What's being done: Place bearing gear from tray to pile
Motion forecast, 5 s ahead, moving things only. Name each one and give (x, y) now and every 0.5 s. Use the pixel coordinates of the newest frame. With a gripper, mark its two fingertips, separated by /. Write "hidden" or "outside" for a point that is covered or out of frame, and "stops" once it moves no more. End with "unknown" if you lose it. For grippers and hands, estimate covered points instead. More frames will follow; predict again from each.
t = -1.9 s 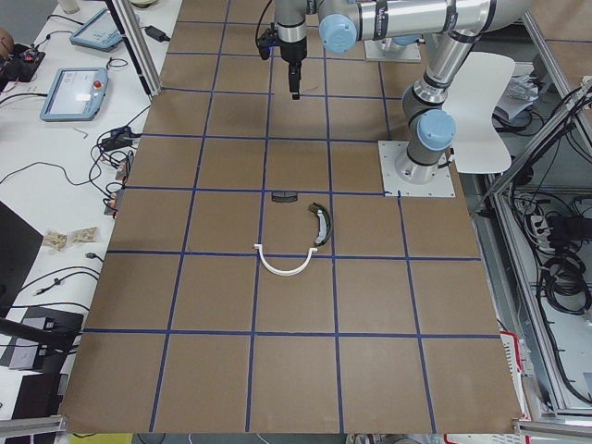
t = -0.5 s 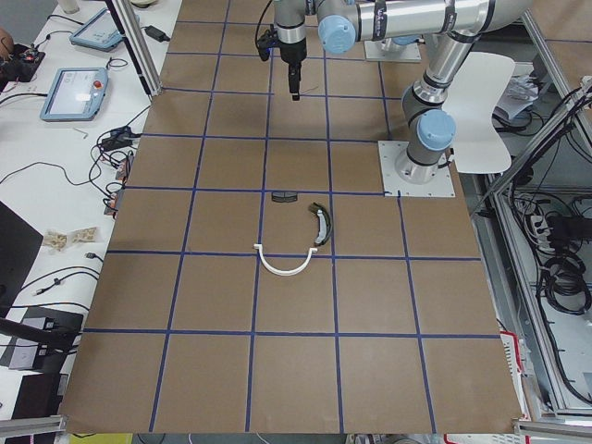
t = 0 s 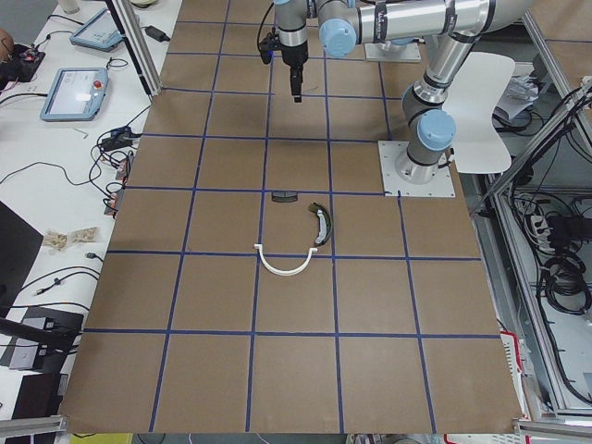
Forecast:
robot's right gripper: outside outside outside outside outside outside outside outside outside (278, 37)/(278, 34) (291, 74)/(292, 71)

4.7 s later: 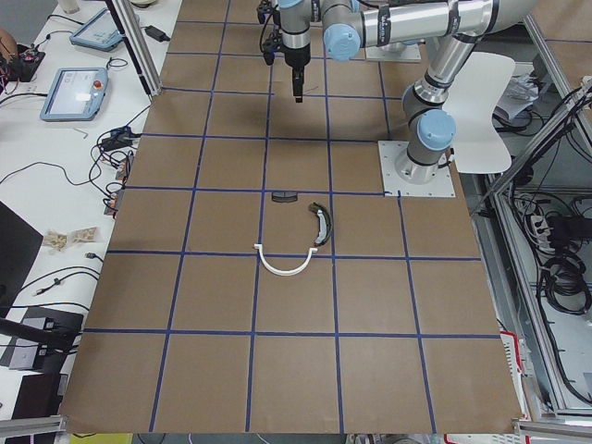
robot's left gripper: (300, 103)/(300, 85) (300, 106)/(301, 88) (300, 107)/(300, 89) (301, 105)/(300, 87) (298, 96)/(301, 80) (296, 98)/(301, 82) (294, 102)/(299, 86) (294, 106)/(299, 91) (295, 108)/(299, 97) (295, 106)/(297, 101) (290, 101)/(291, 97)
robot's right gripper: (285, 54)/(285, 51) (294, 89)/(295, 85) (293, 93)/(295, 86) (276, 56)/(276, 43) (276, 14)/(267, 3) outside outside outside outside outside outside

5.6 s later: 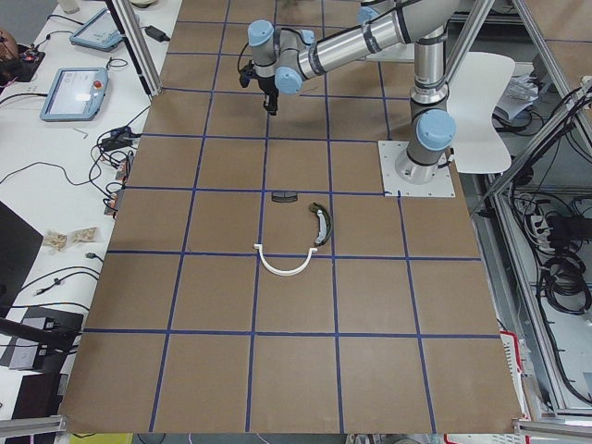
small black bearing gear: (273, 113) (279, 148) (286, 183) (290, 210) (290, 218) stops
small black bearing gear: hidden hidden hidden (279, 23) (280, 53) (287, 77) (294, 101) hidden hidden hidden (296, 106)
robot's left gripper: (275, 115)/(276, 111) (273, 143)/(274, 138) (288, 187)/(289, 182) (296, 213)/(296, 208) (293, 219)/(294, 213) (292, 220)/(293, 214) (288, 222)/(291, 201) (275, 189)/(281, 169) (274, 148)/(280, 130) (283, 116)/(290, 101) (292, 108)/(299, 94)
robot's right gripper: outside outside outside (278, 25)/(275, 22) (281, 59)/(279, 56) (296, 94)/(295, 90) (293, 102)/(294, 94) (272, 61)/(276, 48) (273, 9)/outside outside outside

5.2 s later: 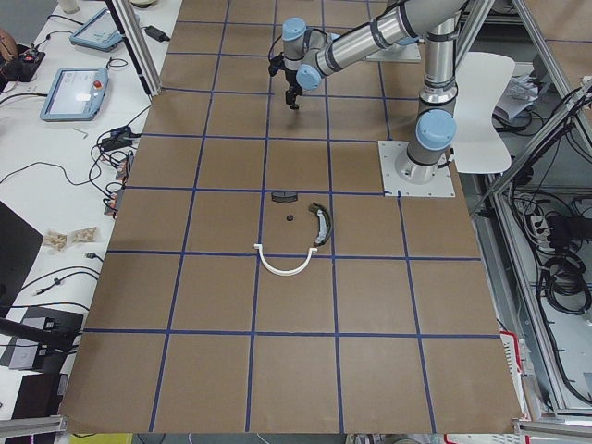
small black bearing gear: (296, 106) (296, 106) (296, 107) (296, 107) (290, 127) (281, 153) (273, 180) (277, 198) (284, 215) (290, 226) (290, 226)
robot's left gripper: (293, 109)/(300, 96) (294, 114)/(300, 103) (296, 113)/(300, 105) (297, 111)/(299, 107) (289, 108)/(291, 104) (271, 133)/(272, 129) (272, 185)/(272, 179) (282, 213)/(282, 207) (287, 223)/(287, 217) (291, 228)/(291, 222) (292, 227)/(291, 221)

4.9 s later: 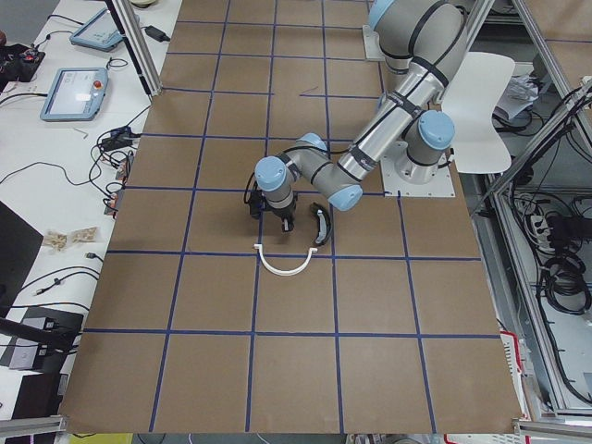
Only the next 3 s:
robot's left gripper: (292, 228)/(292, 221) (292, 228)/(291, 221) (287, 227)/(287, 203) (274, 180)/(275, 158) (278, 129)/(280, 108) (293, 96)/(298, 78) (302, 88)/(307, 69)

